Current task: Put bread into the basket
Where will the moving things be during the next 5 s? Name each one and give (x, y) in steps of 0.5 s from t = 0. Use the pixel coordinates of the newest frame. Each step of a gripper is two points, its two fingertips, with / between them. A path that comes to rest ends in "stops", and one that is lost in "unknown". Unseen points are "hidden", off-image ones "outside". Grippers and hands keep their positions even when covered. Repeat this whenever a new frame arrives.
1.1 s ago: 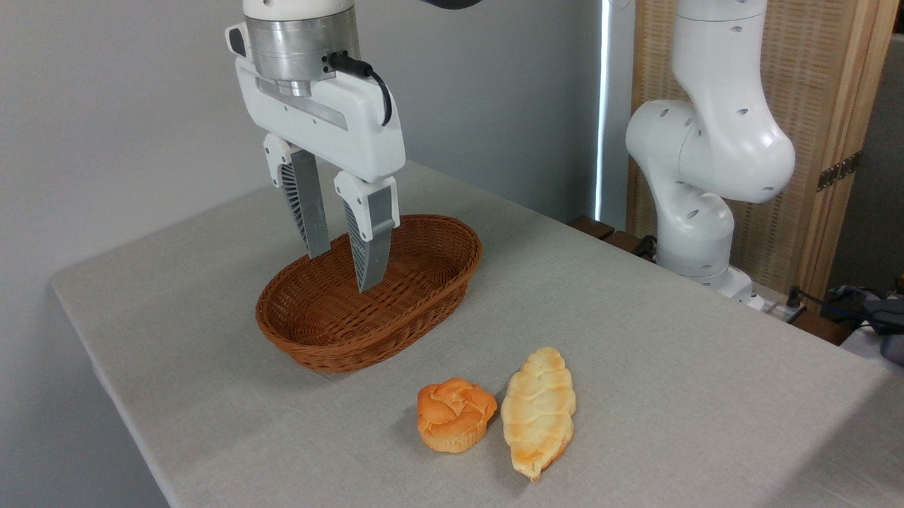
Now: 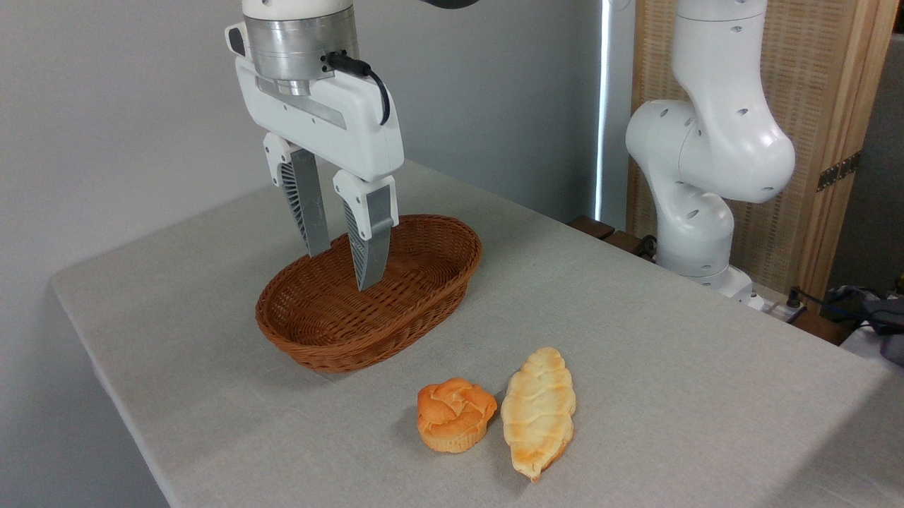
white gripper with grey fingers: (318, 255)/(364, 289) (320, 255)/(367, 289) (323, 254)/(369, 288) (323, 259)/(367, 294) (322, 267)/(363, 303) (391, 299)/(412, 346) (439, 334)/(453, 385) (442, 360)/(451, 412) (444, 377)/(451, 429) (444, 392)/(449, 445) (442, 399)/(446, 437)

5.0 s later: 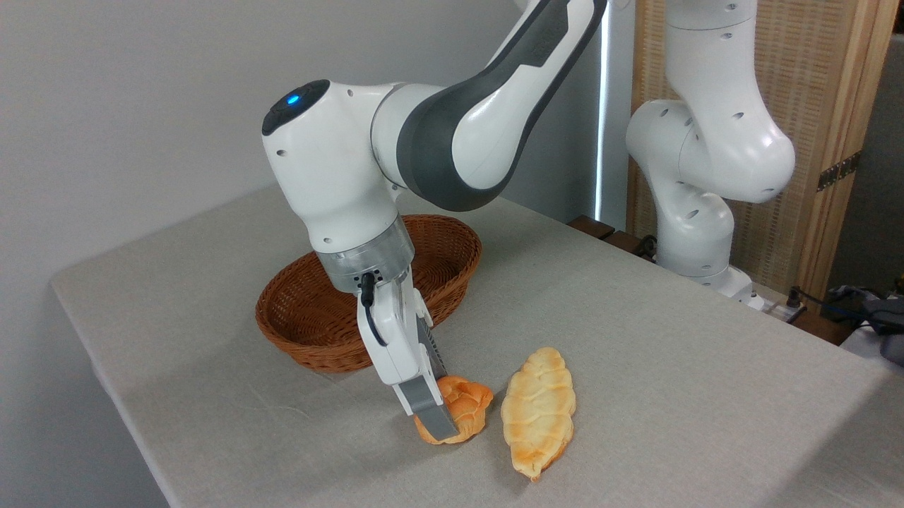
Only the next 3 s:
round orange bread roll: (452, 411) (413, 376) (374, 341) (340, 307) (332, 291) (354, 322) (353, 322)
white gripper with grey fingers: (442, 399)/(446, 437) (404, 362)/(407, 398) (365, 325)/(368, 358) (332, 289)/(334, 319) (324, 263)/(324, 296) (324, 260)/(334, 303) (322, 260)/(357, 294)

